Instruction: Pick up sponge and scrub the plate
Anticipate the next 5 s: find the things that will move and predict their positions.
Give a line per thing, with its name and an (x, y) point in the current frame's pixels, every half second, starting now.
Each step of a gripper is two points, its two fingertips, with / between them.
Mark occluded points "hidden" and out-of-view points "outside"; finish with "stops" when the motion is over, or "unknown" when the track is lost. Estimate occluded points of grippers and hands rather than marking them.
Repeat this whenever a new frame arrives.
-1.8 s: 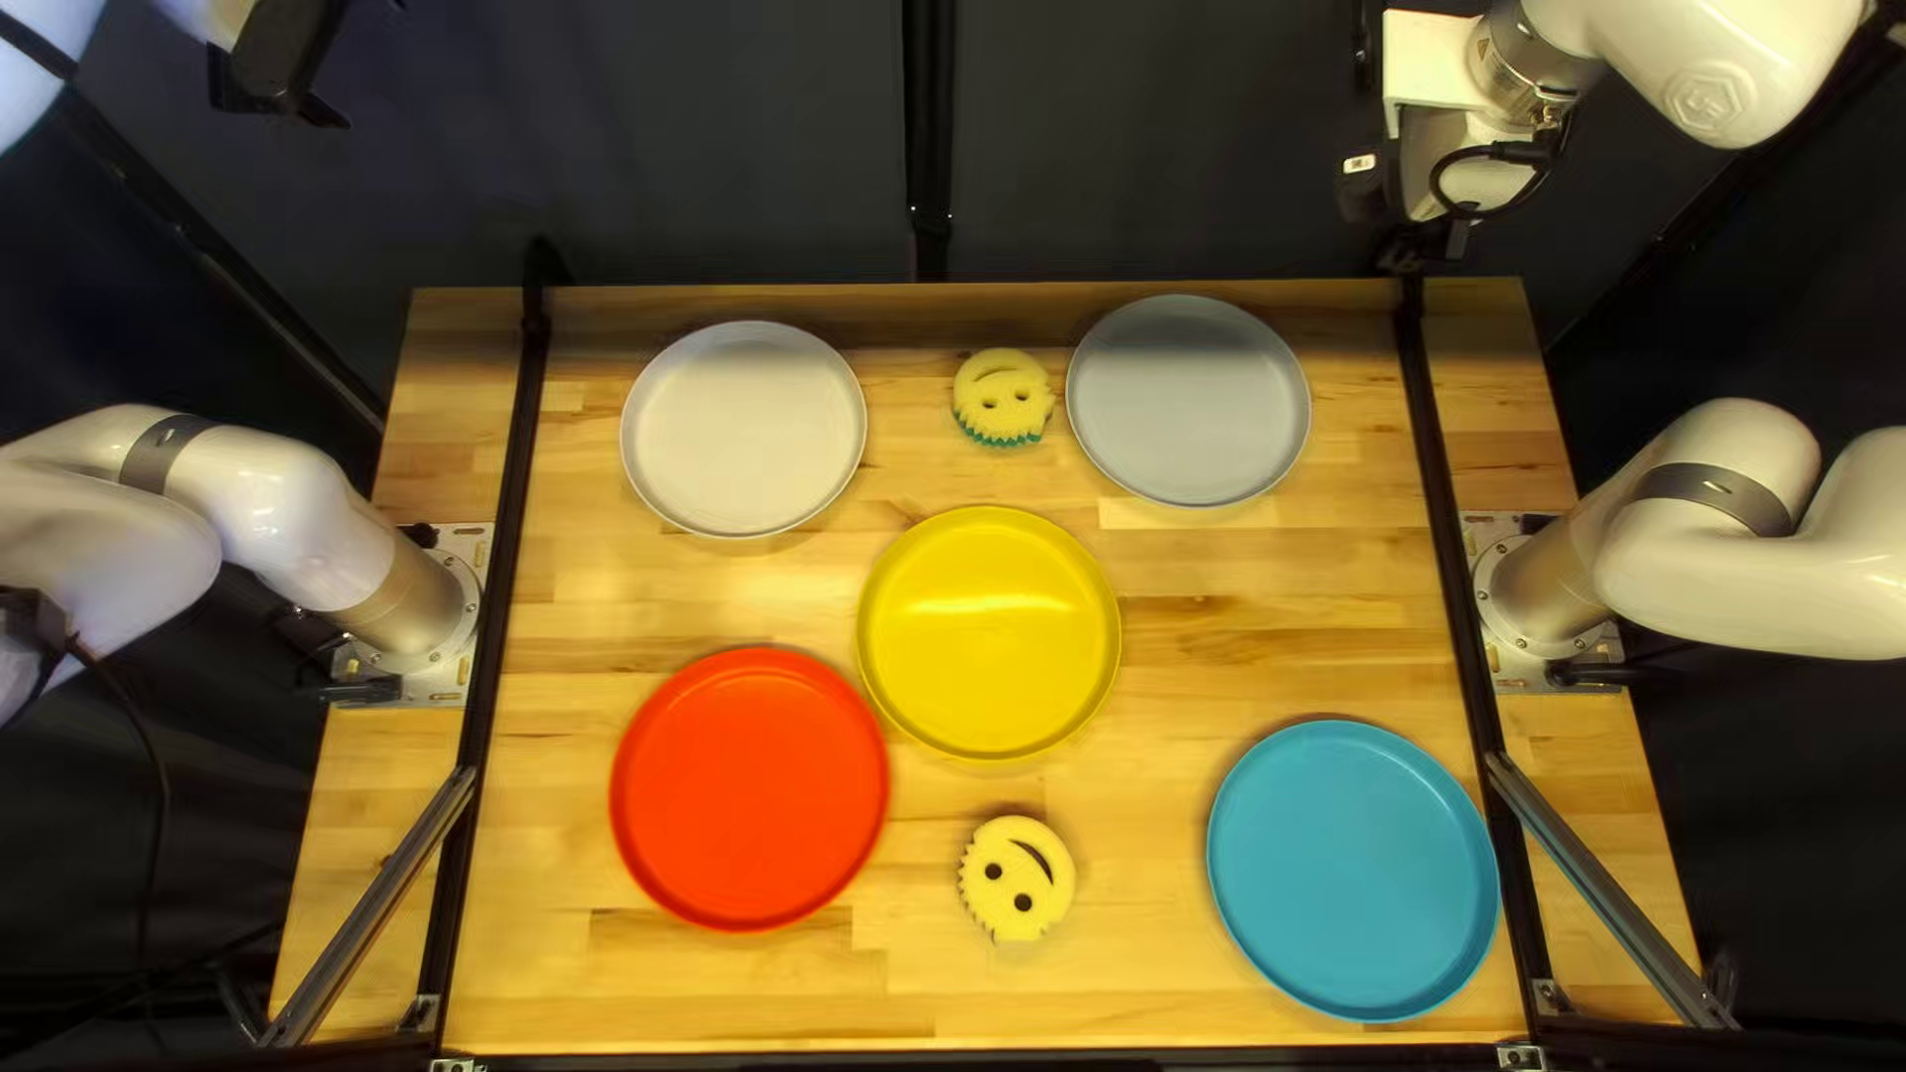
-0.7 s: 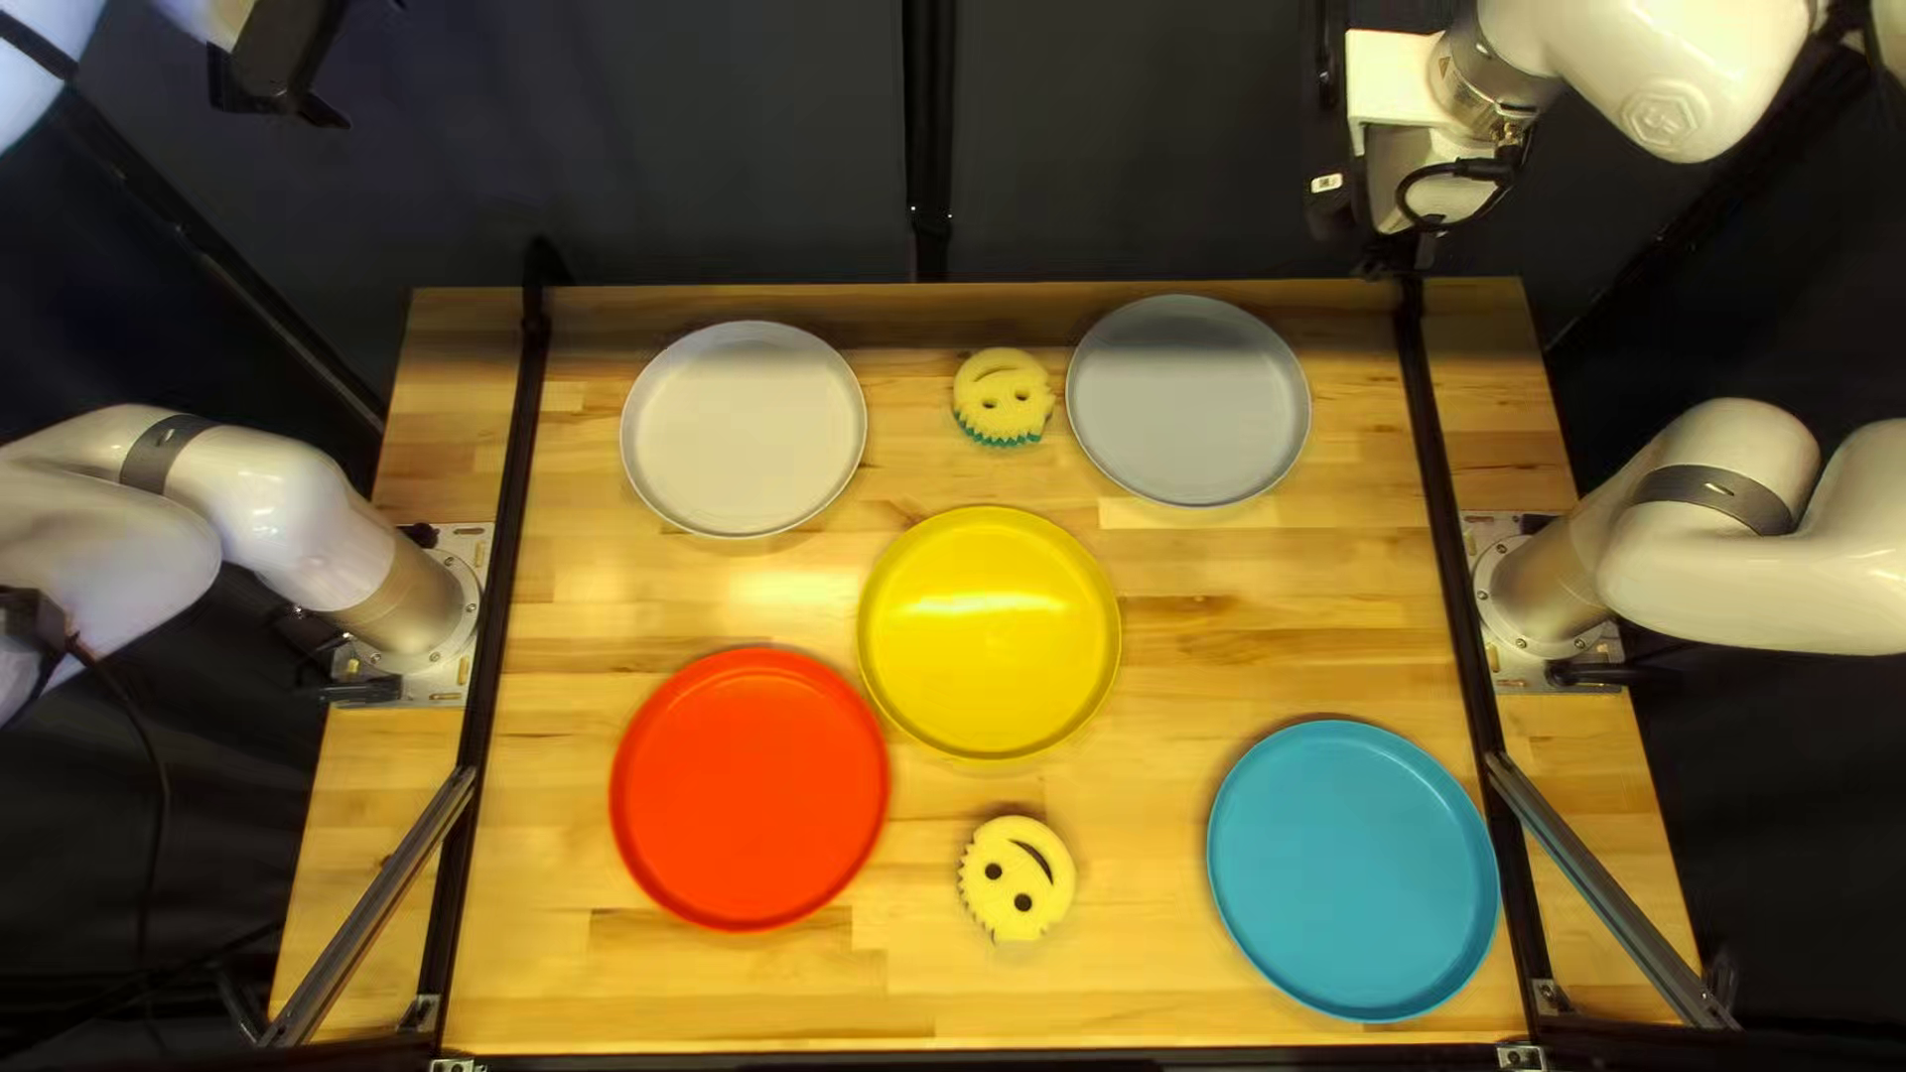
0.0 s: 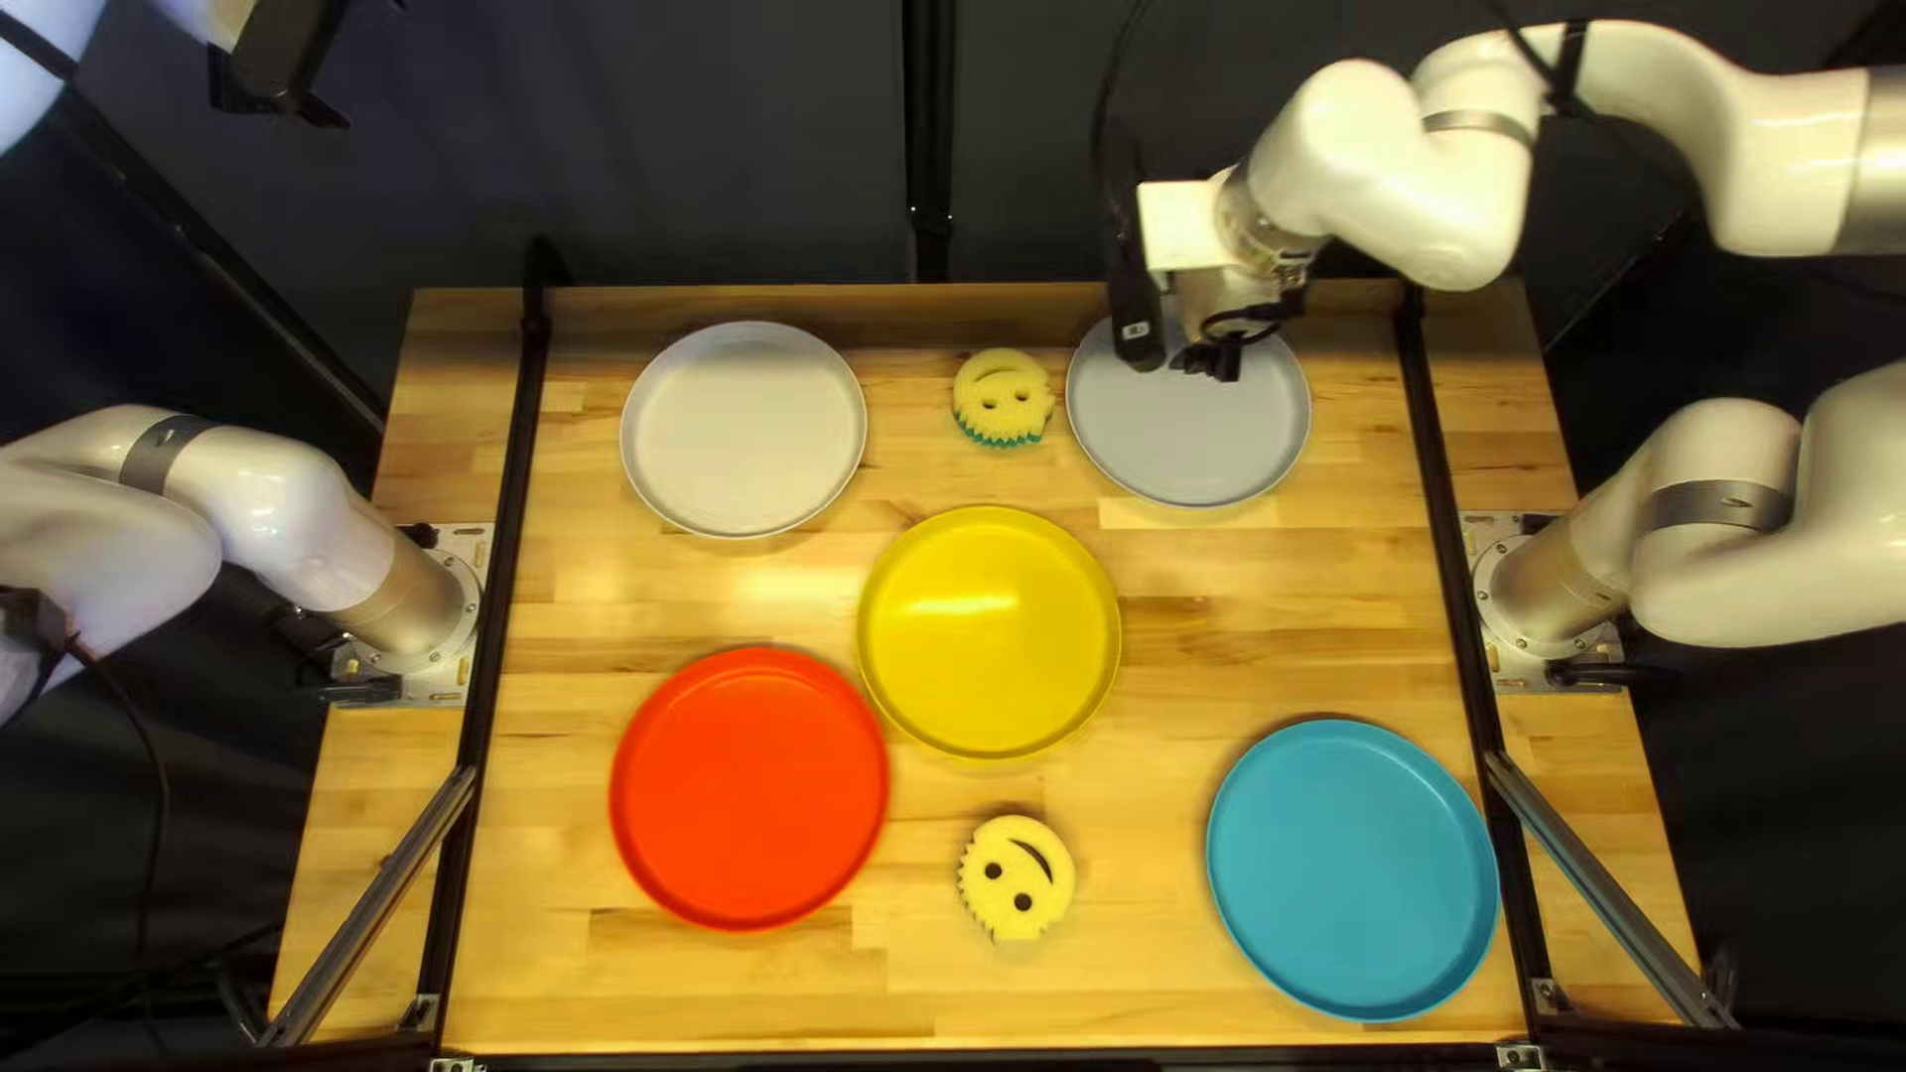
yellow and green smiley sponge: (1001, 399) (1001, 399) (1001, 399) (1001, 399) (1001, 399) (1001, 399) (1001, 399) (1001, 399) (1001, 393) (1047, 374) (1087, 406)
robot's right gripper: (1199, 358)/(1185, 257) (1143, 375)/(1116, 278) (1118, 407)/(1089, 313) (1067, 434)/(1029, 350) (1052, 449)/(1010, 370) (1054, 462)/(1014, 384) (1050, 440)/(1018, 377) (1026, 413)/(1026, 413) (1021, 406)/(1021, 406) (1071, 382)/(1071, 382) (1131, 415)/(1131, 415)

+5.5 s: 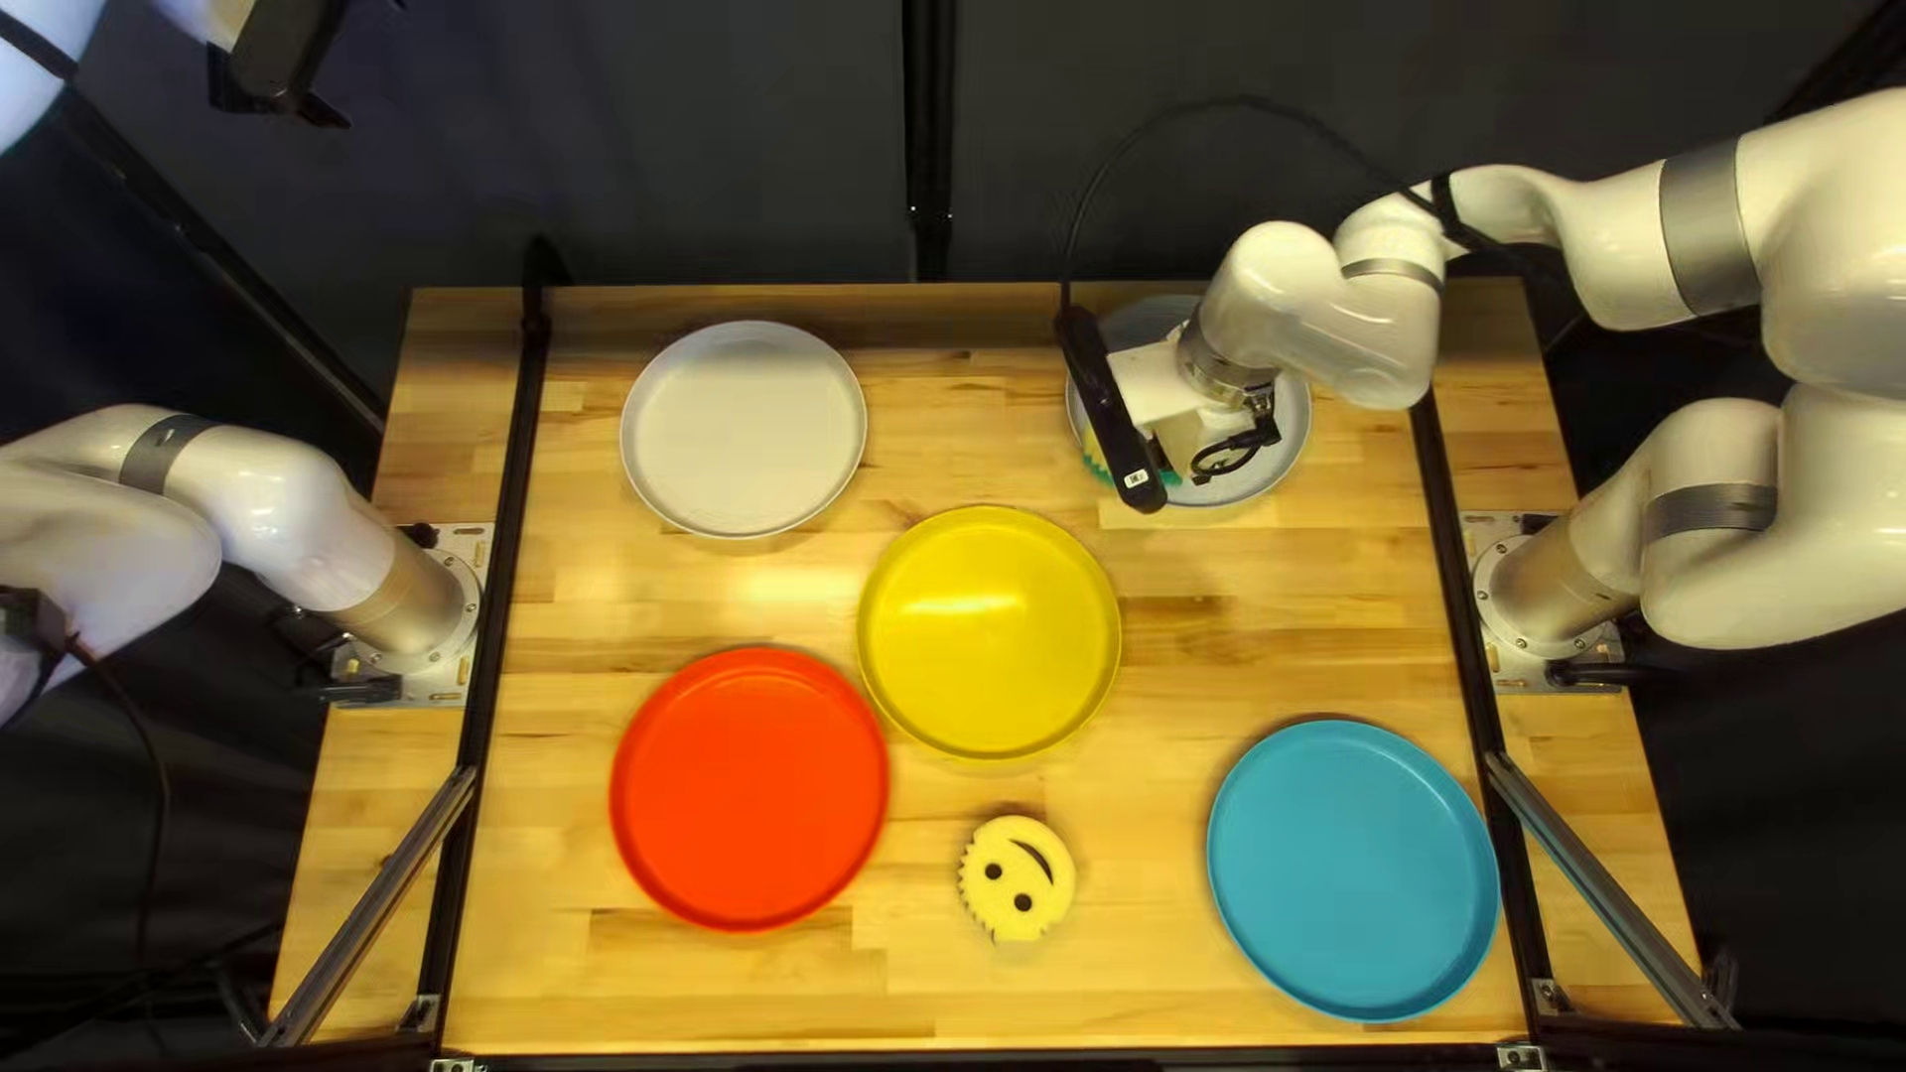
yellow and green smiley sponge: (1126, 438) (1128, 432) (1129, 411) (1136, 396) (1152, 408) (1167, 439) (1166, 426) (1168, 390) (1181, 385) (1201, 419) (1219, 424)
robot's right gripper: (1165, 455)/(1165, 455) (1165, 456)/(1165, 456) (1159, 428)/(1159, 428) (1162, 388)/(1162, 388) (1179, 422)/(1179, 422) (1200, 461)/(1200, 461) (1196, 448)/(1196, 448) (1195, 406)/(1195, 406) (1209, 398)/(1209, 398) (1228, 444)/(1228, 444) (1249, 448)/(1249, 448)

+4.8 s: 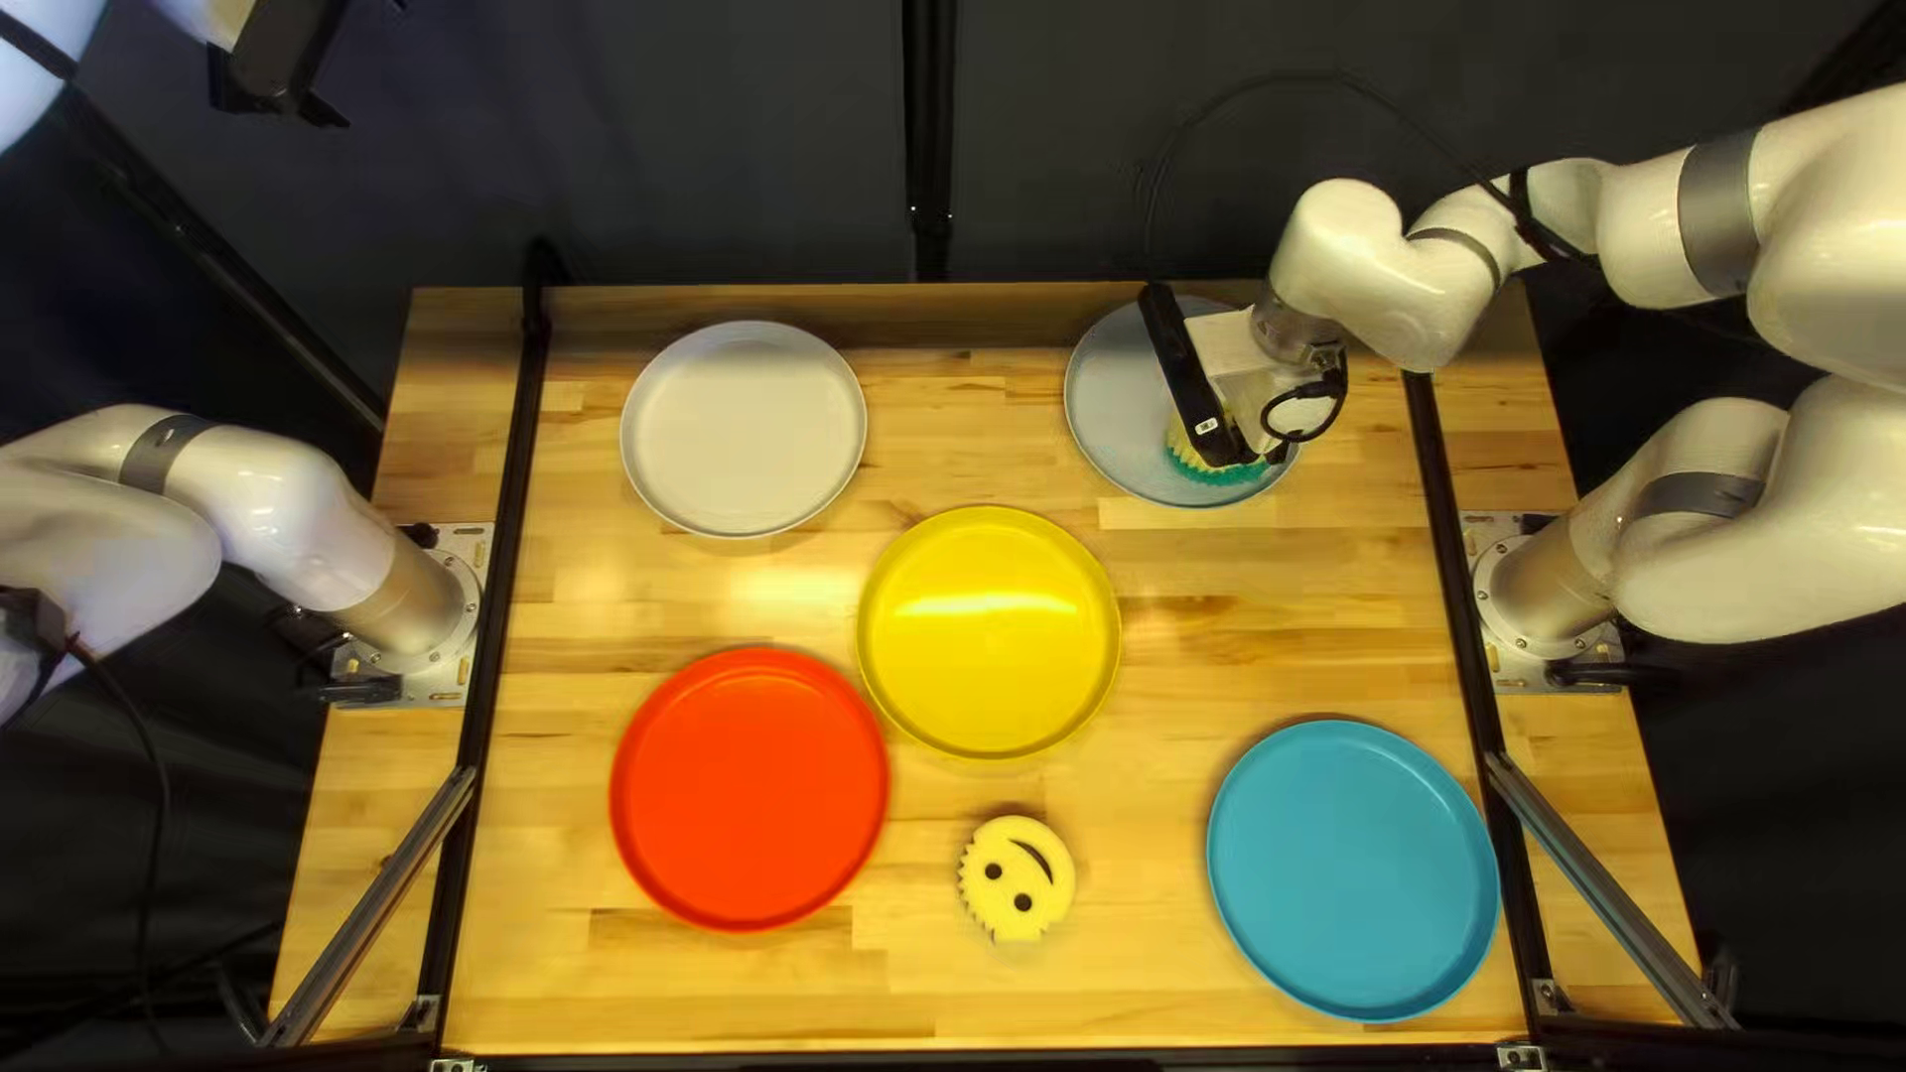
yellow and green smiley sponge: (1215, 435) (1227, 402) (1223, 413) (1219, 424) (1210, 437) (1195, 428) (1172, 376) (1152, 420) (1145, 462) (1138, 486) (1144, 557)
robot's right gripper: (1244, 452)/(1244, 452) (1255, 423)/(1255, 423) (1257, 396)/(1257, 396) (1250, 433)/(1250, 433) (1251, 463)/(1251, 463) (1223, 447)/(1223, 447) (1203, 389)/(1203, 389) (1192, 441)/(1192, 441) (1192, 468)/(1192, 468) (1179, 478)/(1179, 478) (1189, 566)/(1189, 566)

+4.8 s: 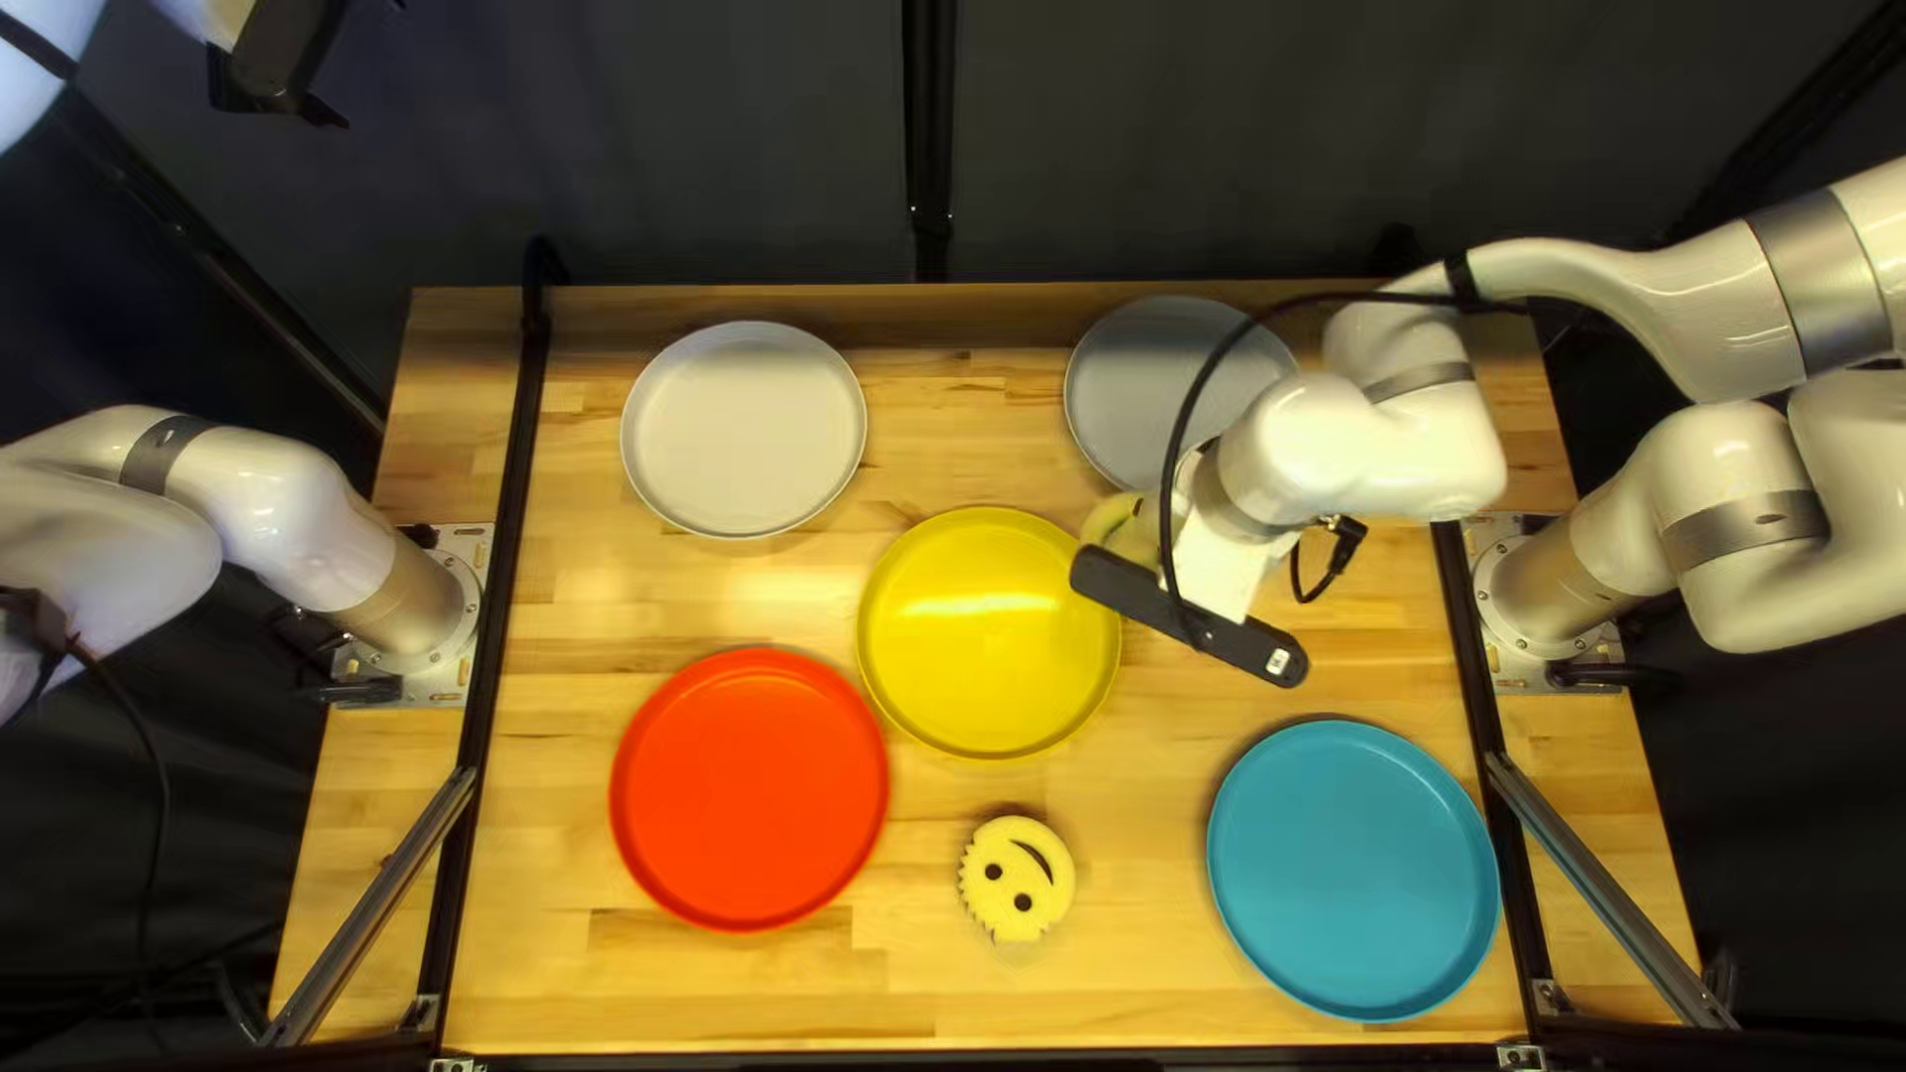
yellow and green smiley sponge: (1132, 542) (1169, 588) (1176, 601) (1230, 686) (1257, 729) (1281, 741) (1298, 760) (1291, 783) (1284, 807) (1297, 839) (1311, 870)
robot's right gripper: (1179, 548)/(1179, 548) (1216, 589)/(1216, 589) (1222, 599)/(1222, 599) (1279, 690)/(1279, 690) (1314, 729)/(1314, 729) (1327, 735)/(1327, 735) (1368, 763)/(1368, 763) (1342, 782)/(1342, 782) (1323, 779)/(1323, 779) (1326, 802)/(1326, 802) (1336, 833)/(1336, 833)

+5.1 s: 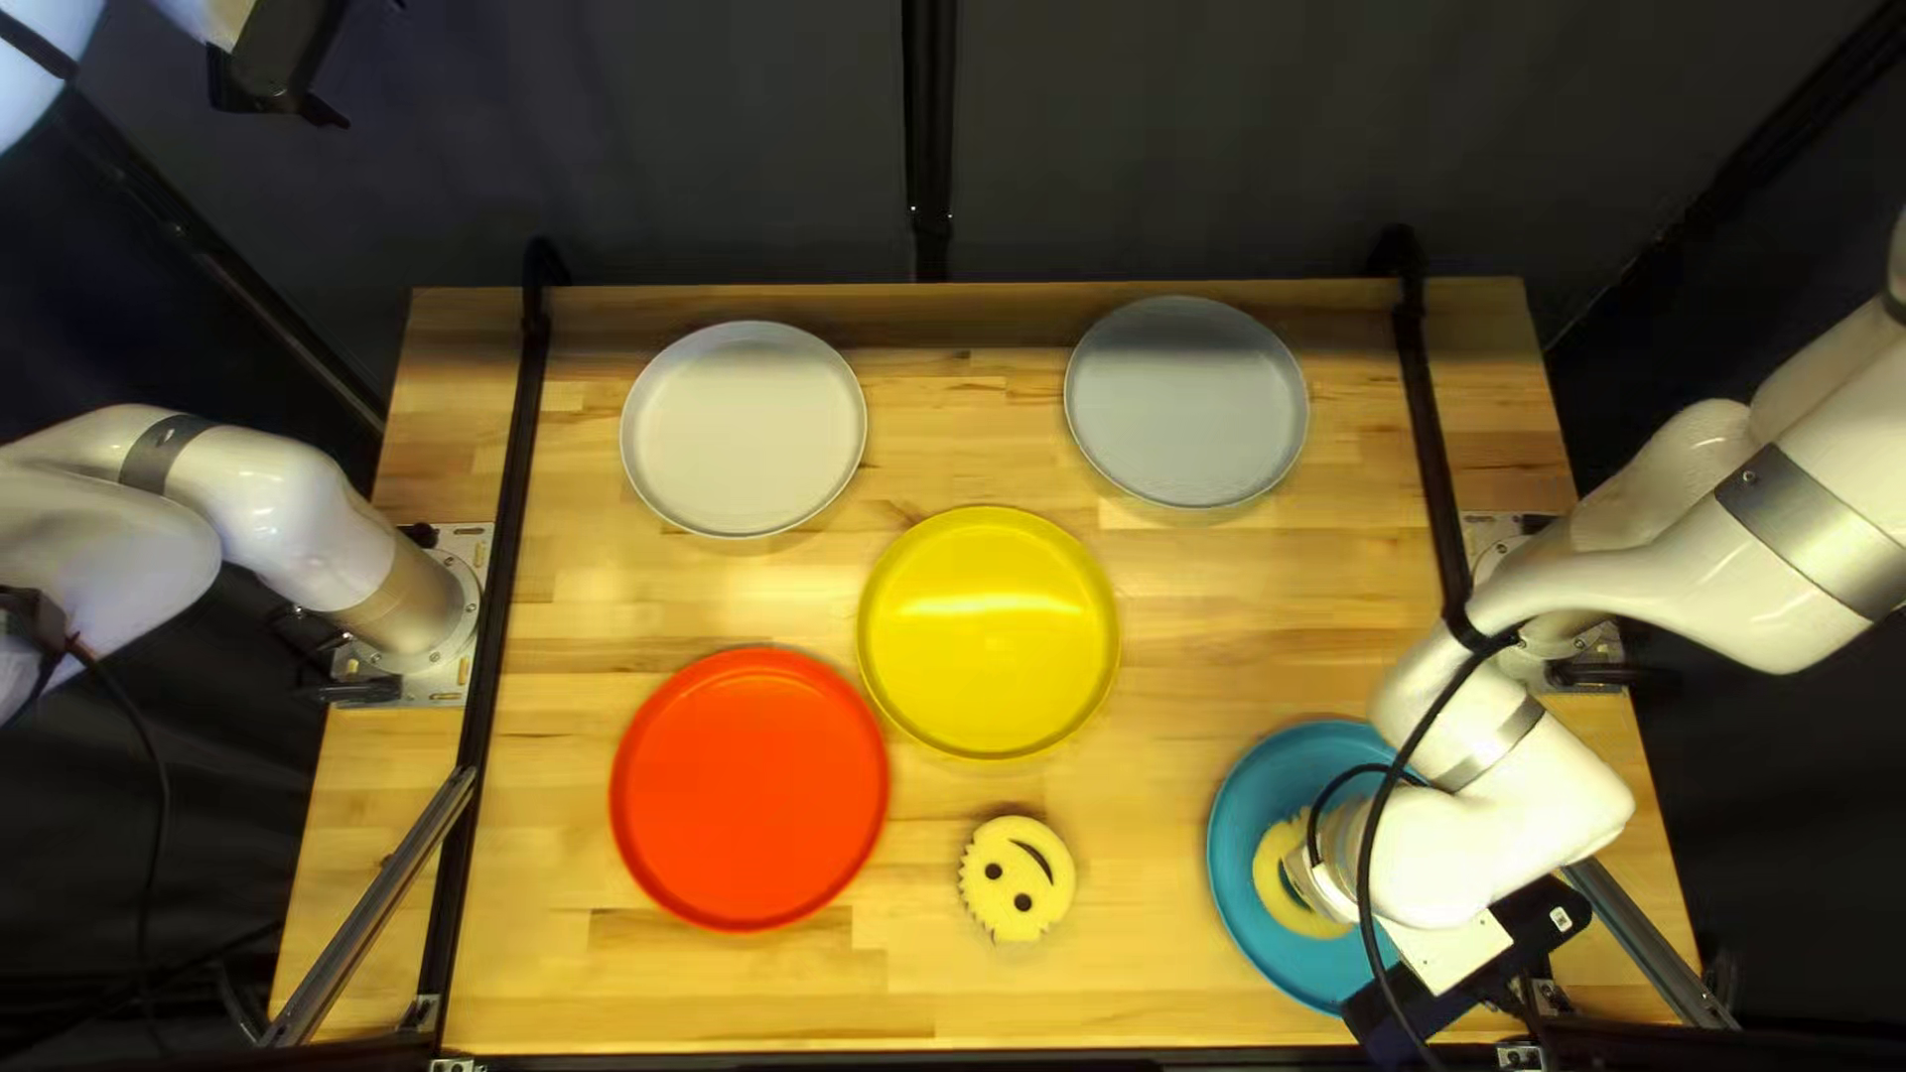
yellow and green smiley sponge: (1313, 876) (1330, 890) (1337, 834) (1342, 861) (1346, 887) (1329, 865) (1304, 798) (1328, 856) (1336, 868) (1329, 816) (1331, 802)
robot's right gripper: (1341, 839)/(1341, 839) (1361, 863)/(1361, 863) (1368, 804)/(1368, 804) (1374, 788)/(1374, 788) (1377, 854)/(1377, 854) (1360, 837)/(1360, 837) (1335, 769)/(1335, 769) (1349, 822)/(1349, 822) (1360, 844)/(1360, 844) (1356, 784)/(1356, 784) (1367, 773)/(1367, 773)

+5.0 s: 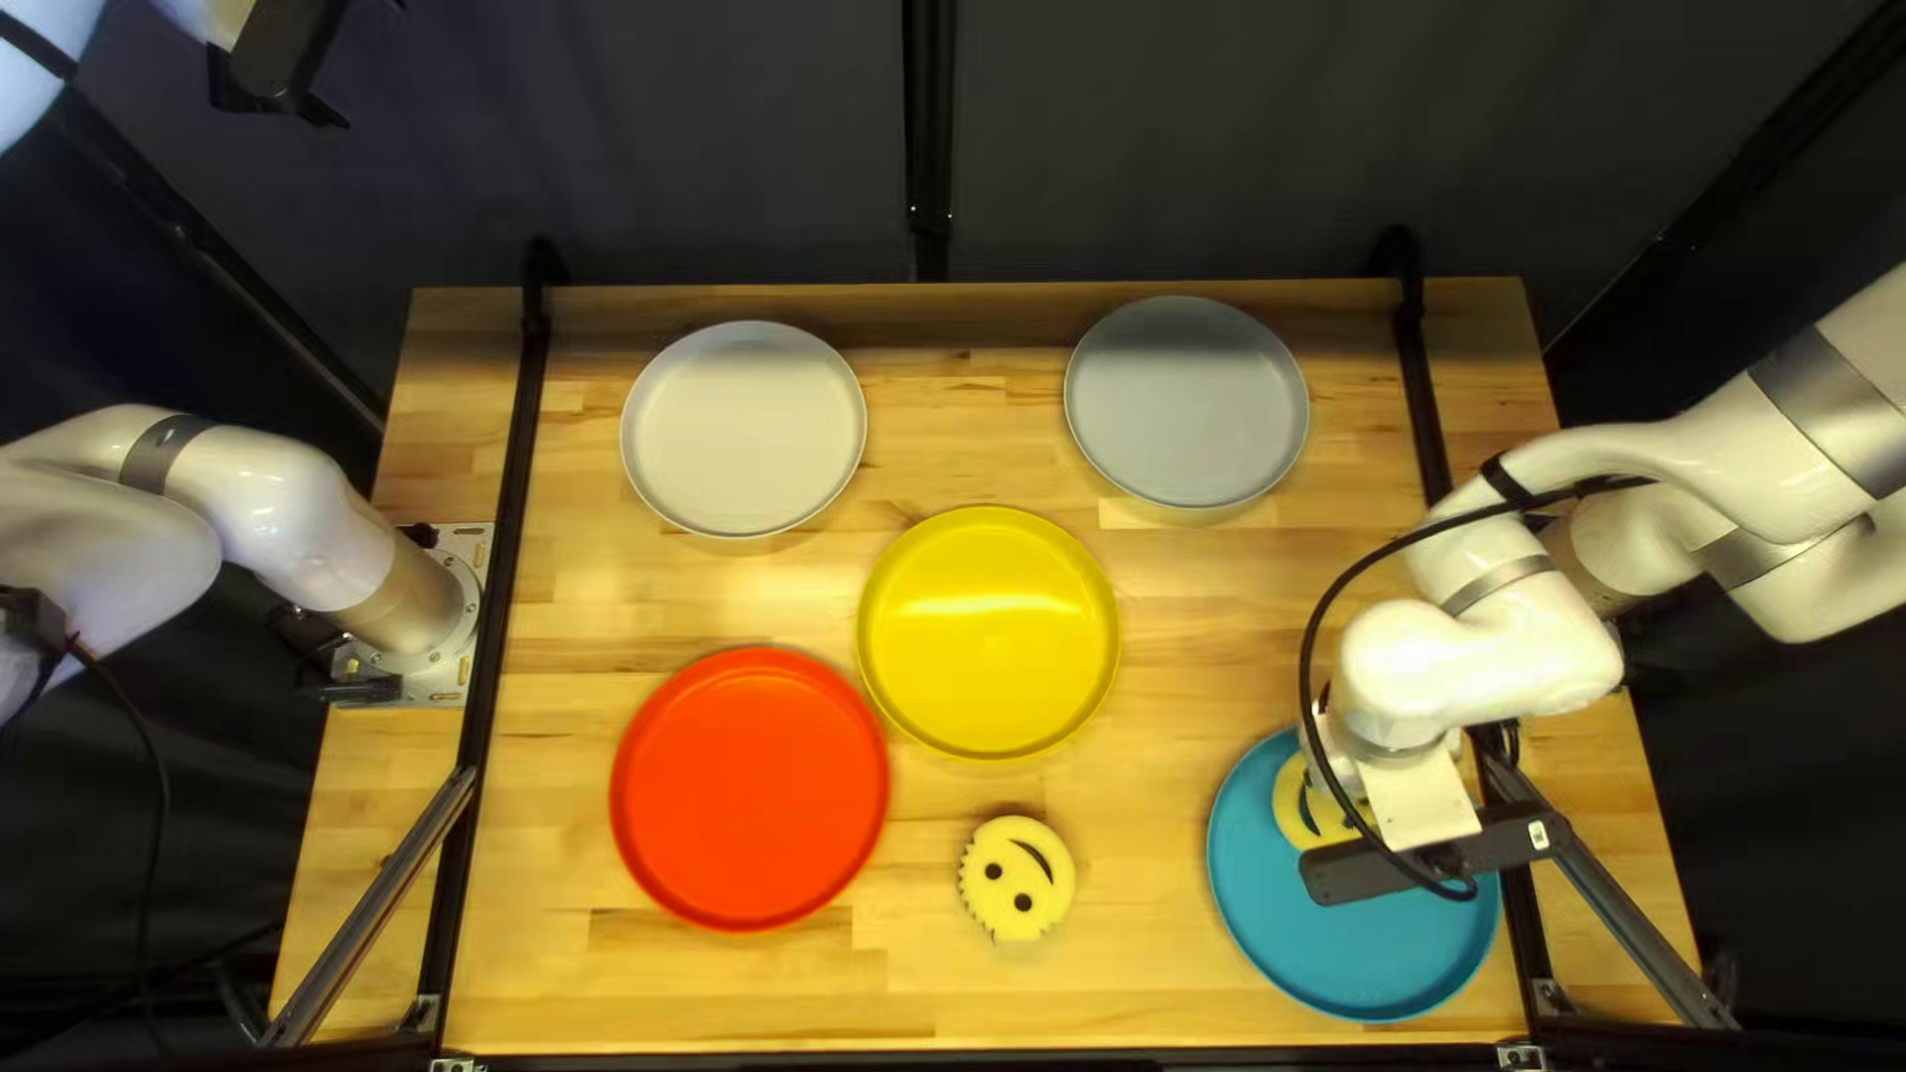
yellow and green smiley sponge: (1331, 801) (1353, 850) (1374, 878) (1378, 871) (1378, 850) (1391, 899) (1390, 891) (1379, 851) (1367, 839) (1328, 852) (1304, 861)
robot's right gripper: (1368, 776)/(1368, 776) (1388, 816)/(1388, 816) (1406, 848)/(1406, 848) (1405, 832)/(1405, 832) (1402, 804)/(1402, 804) (1409, 864)/(1409, 864) (1408, 856)/(1408, 856) (1396, 796)/(1396, 796) (1395, 806)/(1395, 806) (1378, 858)/(1378, 858) (1330, 797)/(1330, 797)

